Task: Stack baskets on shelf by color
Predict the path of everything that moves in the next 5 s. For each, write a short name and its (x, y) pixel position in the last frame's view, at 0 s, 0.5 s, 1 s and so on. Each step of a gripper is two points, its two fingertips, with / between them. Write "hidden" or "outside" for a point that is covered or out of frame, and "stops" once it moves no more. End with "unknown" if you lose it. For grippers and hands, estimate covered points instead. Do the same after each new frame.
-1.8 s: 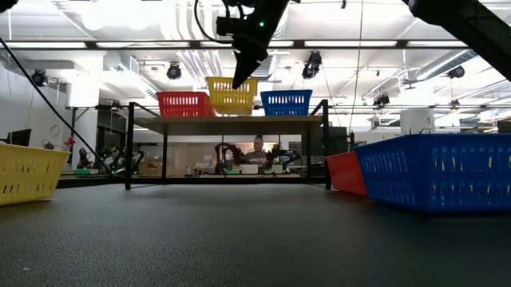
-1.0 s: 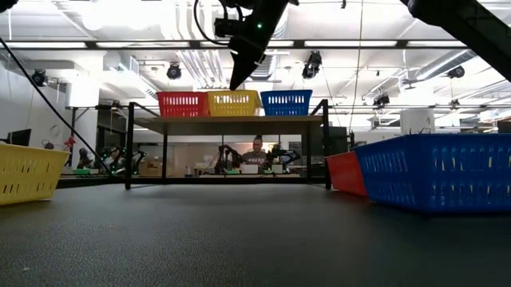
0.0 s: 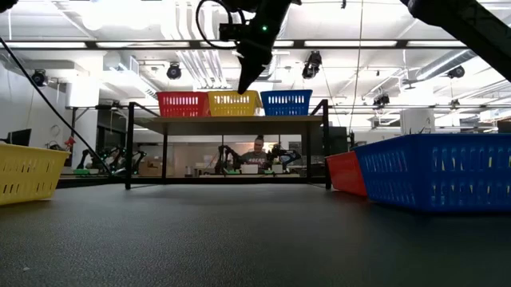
left gripper: outside outside outside outside outside outside outside outside (201, 7)/(197, 18) (214, 22)/(210, 40) (161, 49)/(151, 60)
right gripper: (239, 94)/(241, 93) (237, 88)/(240, 88) (225, 90)/(228, 89) (212, 91)/(215, 91) (215, 77)/(217, 76) (228, 61)/(231, 61) (252, 50)/(256, 50) (275, 38)/(280, 40) (265, 31)/(268, 37) (299, 31)/(301, 37) (313, 32)/(315, 37)

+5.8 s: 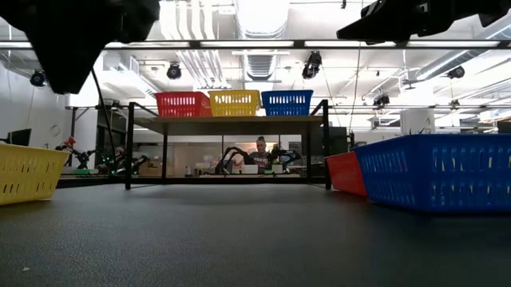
yellow plastic basket: (24, 173) (24, 173) (24, 173) (24, 173) (37, 135) (126, 59) (192, 31) (230, 26) (235, 72) (234, 80) (234, 80)
left gripper: (77, 92)/(57, 92) (64, 121)/(50, 120) (52, 149)/(43, 147) (39, 178)/(35, 175) (46, 133)/(43, 131) outside outside (232, 18)/(229, 16) (233, 71)/(232, 68) (233, 80)/(232, 77) (234, 80)/(232, 77)
right gripper: (336, 33)/(338, 38) (337, 35)/(339, 40) (337, 36)/(339, 42) (338, 38)/(340, 44) (338, 39)/(340, 45) (338, 40)/(340, 45) (338, 40)/(340, 45) (338, 40)/(340, 45) (338, 41)/(340, 47) (337, 44)/(339, 50) (337, 49)/(339, 54)

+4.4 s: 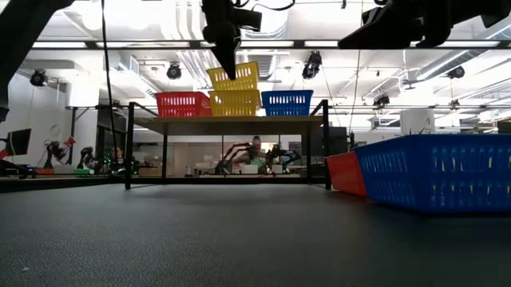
yellow plastic basket: (234, 80) (234, 80) (234, 81) (234, 93) (235, 100) stops
left gripper: (233, 80)/(232, 77) (234, 80)/(232, 77) (234, 81)/(232, 78) (233, 77)/(231, 74) (239, 52)/(236, 50) (243, 32)/(240, 31) (223, 53)/(220, 51) (198, 84)/(195, 81) (178, 86)/(177, 75) (179, 83)/(176, 75) (182, 77)/(178, 77)
right gripper: (337, 43)/(339, 49) (337, 49)/(339, 54) (337, 49)/(339, 54) (337, 50)/(339, 55) (338, 51)/(340, 57) (339, 53)/(341, 59) (340, 55)/(342, 60) (340, 57)/(343, 61) (343, 48)/(347, 48) (372, 43)/(384, 38) (433, 61)/(459, 56)

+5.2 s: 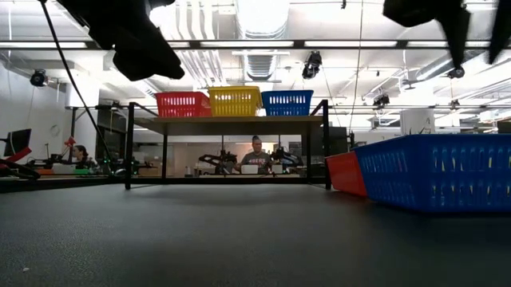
blue plastic basket: (446, 172) (446, 172) (446, 172) (437, 153) (405, 82) (312, 6) (295, 12) (298, 47) (300, 78) (296, 86) (290, 81)
left gripper: (184, 75)/(179, 77) (185, 75)/(180, 77) (185, 73)/(180, 75) (193, 60)/(189, 63) (203, 49)/(198, 52) (209, 25)/(205, 29) outside outside outside outside outside
right gripper: (457, 69)/(489, 64) (509, 84)/(509, 84) (509, 136)/(509, 136) (508, 142)/(508, 142) (494, 62)/(499, 64) outside outside (292, 33)/(295, 31) (294, 77)/(296, 75) (290, 86)/(293, 85) (284, 82)/(286, 80)

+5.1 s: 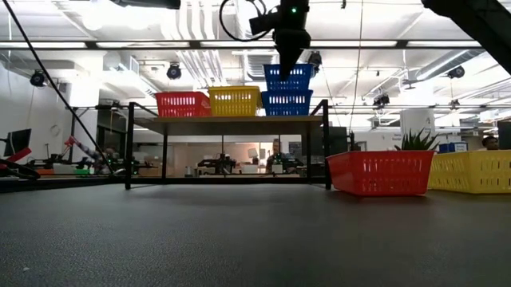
blue plastic basket: (288, 81) (286, 81) (285, 81) (287, 83) (287, 89) (287, 97) stops
right gripper: (283, 81)/(285, 79) (280, 81)/(282, 80) (279, 82)/(282, 80) (280, 83)/(283, 81) (281, 83)/(283, 81) (282, 75)/(285, 74) (286, 45)/(290, 46) (301, 58)/(299, 59) (318, 82)/(316, 76) (331, 92)/(337, 74) (344, 104)/(354, 79)

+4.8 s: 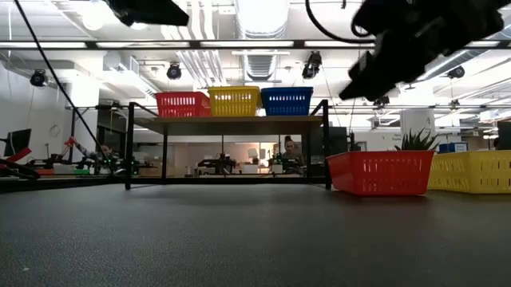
red plastic basket: (380, 172) (380, 172) (380, 172) (380, 172) (380, 172) (380, 172) (380, 172) (380, 172) (380, 172) (376, 168) (369, 162)
left gripper: (188, 18)/(185, 25) (206, 47)/(202, 56) (214, 51)/(211, 60) (235, 53)/(232, 60) (284, 61)/(280, 68) (332, 69)/(328, 76) (382, 79)/(377, 87) (415, 98)/(411, 105) (420, 123)/(416, 129) (416, 147)/(412, 149) (414, 171)/(410, 166)
right gripper: (339, 97)/(349, 73) (347, 108)/(357, 82) (347, 108)/(358, 83) (350, 102)/(362, 78) (360, 91)/(370, 63) (371, 80)/(379, 47) (379, 57)/(389, 29) (385, 36)/(398, 19) stops

